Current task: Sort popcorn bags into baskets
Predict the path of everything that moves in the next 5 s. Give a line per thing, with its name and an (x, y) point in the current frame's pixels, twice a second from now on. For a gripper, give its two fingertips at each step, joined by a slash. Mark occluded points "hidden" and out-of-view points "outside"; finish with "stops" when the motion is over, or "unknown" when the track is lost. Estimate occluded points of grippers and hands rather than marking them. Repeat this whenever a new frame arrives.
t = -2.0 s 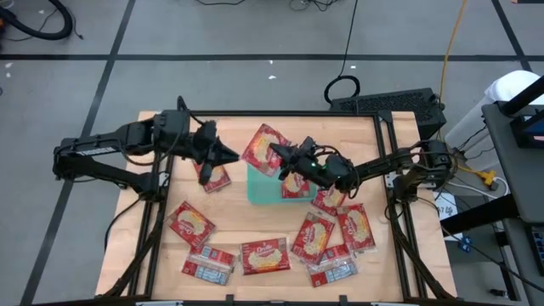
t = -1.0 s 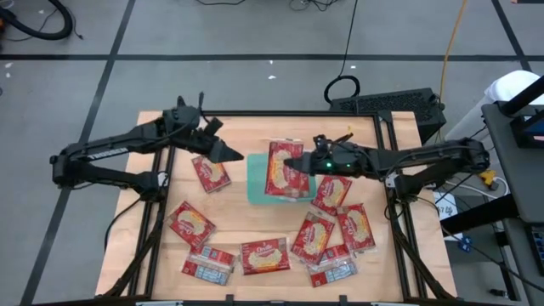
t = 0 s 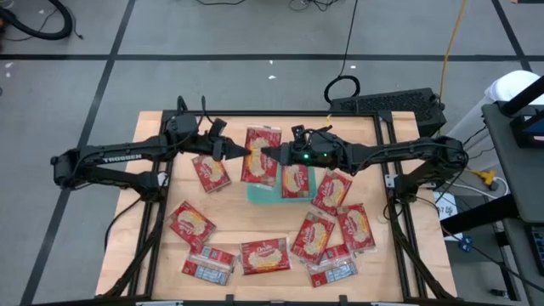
red popcorn bag: (261, 156) (260, 152) (259, 148) (265, 154) (269, 166) (265, 177) stops
robot's left gripper: (251, 152)/(251, 153) (248, 148)/(248, 148) (249, 144)/(249, 144) (247, 150)/(248, 151) (241, 157)/(244, 159) (235, 162)/(238, 165) (232, 163)/(236, 166) (235, 168)/(239, 172) (241, 167)/(245, 170) (241, 168)/(245, 172) (242, 174)/(245, 176)
robot's right gripper: (261, 150)/(262, 150) (262, 152)/(265, 150) (266, 155)/(267, 155) (273, 159)/(273, 159) (279, 169)/(279, 169) (270, 181)/(270, 181) (266, 180)/(267, 180) (269, 179)/(269, 179) (270, 181)/(271, 181) (268, 177)/(272, 177) (269, 169)/(274, 170)

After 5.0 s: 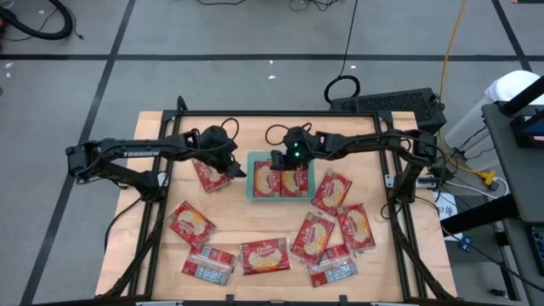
robot's left gripper: (242, 174)/(245, 176) (240, 164)/(245, 167) (243, 168)/(247, 171) (246, 169)/(251, 172) (248, 169)/(252, 171) (234, 162)/(239, 164) (202, 184)/(209, 186) (197, 194)/(210, 197) (210, 193)/(220, 193) (221, 179)/(227, 181) (210, 160)/(218, 164)
robot's right gripper: (269, 169)/(274, 170) (268, 172)/(270, 172) (272, 176)/(272, 176) (277, 176)/(277, 176) (273, 175)/(273, 175) (269, 166)/(269, 166) (268, 168)/(268, 168) (267, 171)/(267, 171) (268, 180)/(268, 180) (267, 176)/(267, 176) (270, 172)/(270, 172)

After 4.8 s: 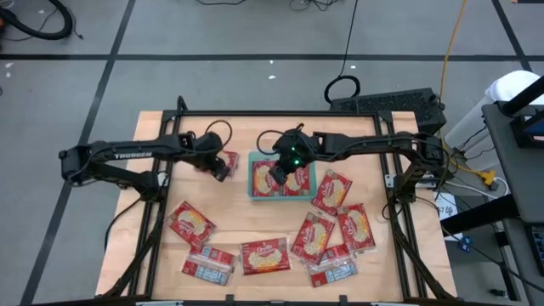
red popcorn bag: (216, 162) (216, 162) (221, 173) (225, 183) (225, 183) (225, 183) (225, 181) (226, 174) (222, 164) (225, 147) (235, 140)
robot's left gripper: (218, 166)/(222, 169) (203, 156)/(213, 161) (204, 174)/(209, 175) (215, 179)/(219, 181) (198, 185)/(210, 193) (201, 194)/(211, 201) (209, 192)/(209, 192) (209, 185)/(209, 186) (215, 168)/(215, 168) (222, 137)/(222, 137) (233, 140)/(233, 140)
robot's right gripper: (269, 172)/(269, 172) (272, 172)/(272, 172) (271, 176)/(271, 176) (270, 179)/(270, 179) (270, 185)/(270, 185) (270, 185)/(270, 185) (270, 185)/(270, 185) (259, 174)/(259, 174) (249, 159)/(253, 159) (249, 137)/(251, 146) (243, 131)/(243, 145)

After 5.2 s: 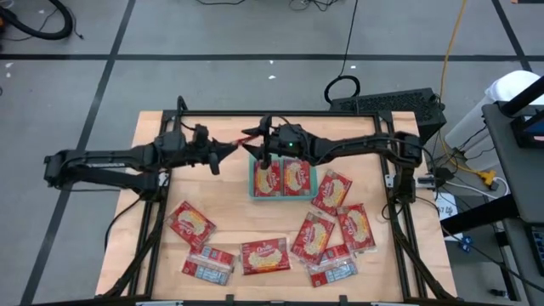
red popcorn bag: (241, 142) (240, 134) (266, 143) (291, 151) (302, 159) (303, 166) (304, 173) stops
robot's left gripper: (238, 147)/(238, 147) (243, 156)/(243, 157) (243, 163)/(245, 167) (235, 173)/(237, 177) (232, 182)/(234, 185) (232, 182)/(234, 185) (233, 177)/(235, 180) (233, 175)/(235, 178) stops
robot's right gripper: (242, 131)/(242, 144) (245, 128)/(245, 131) (251, 128)/(251, 129) (290, 147)/(291, 147) (301, 154)/(302, 154) (299, 165)/(300, 165) (304, 169)/(305, 169) (303, 166)/(307, 167) (303, 164)/(308, 165) (303, 162)/(308, 163) (307, 156)/(311, 157)

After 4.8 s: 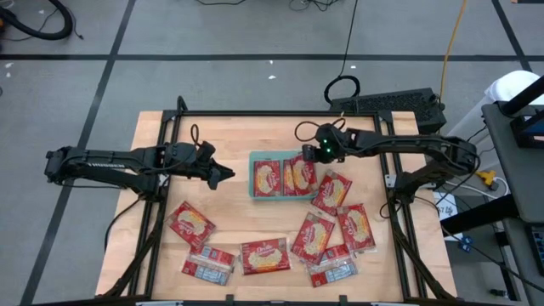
red popcorn bag: (191, 224) (191, 224) (191, 224) (191, 224) (190, 225) (200, 216) (210, 206) (212, 201) (214, 202) (224, 210) (231, 215)
robot's left gripper: (233, 171)/(235, 174) (231, 173)/(234, 176) (227, 176)/(230, 178) (203, 202)/(208, 208) (197, 217)/(201, 225) (205, 216)/(207, 222) (213, 186)/(218, 189) (191, 186)/(201, 193) (201, 212)/(207, 215) (204, 205)/(209, 207) (217, 206)/(221, 208)
robot's right gripper: (305, 158)/(310, 158) (313, 154)/(317, 155) (300, 163)/(303, 162) (292, 170)/(294, 169) (290, 176)/(292, 175) (290, 184)/(292, 182) (290, 183)/(292, 181) (290, 182)/(292, 180) (291, 181)/(293, 179) (290, 174)/(293, 172) (291, 173)/(293, 172)

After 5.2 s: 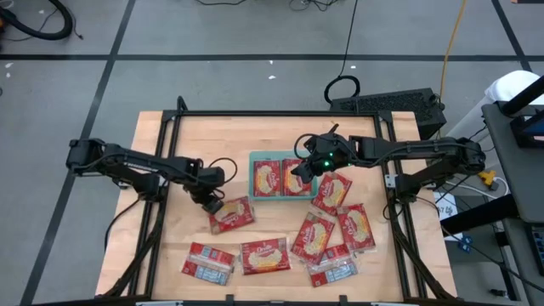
red popcorn bag: (231, 215) (231, 215) (230, 216) (240, 218) (241, 216) (241, 213) (247, 200) (254, 158) (248, 131) (253, 125) (264, 124)
robot's left gripper: (208, 206)/(213, 210) (206, 205)/(211, 215) (212, 206)/(213, 207) (219, 206)/(219, 206) (225, 207)/(225, 207) (239, 199)/(239, 199) (244, 187)/(244, 187) (242, 144)/(242, 144) (237, 118)/(237, 118) (250, 111)/(250, 111) (251, 109)/(251, 109)
robot's right gripper: (291, 173)/(293, 171) (291, 172)/(293, 170) (290, 166)/(292, 165) (288, 164)/(291, 163) (282, 178)/(285, 177) (273, 181)/(278, 185) (262, 182)/(265, 188) (265, 160)/(264, 168) (281, 141)/(276, 151) (258, 127)/(249, 140) (262, 115)/(256, 122)

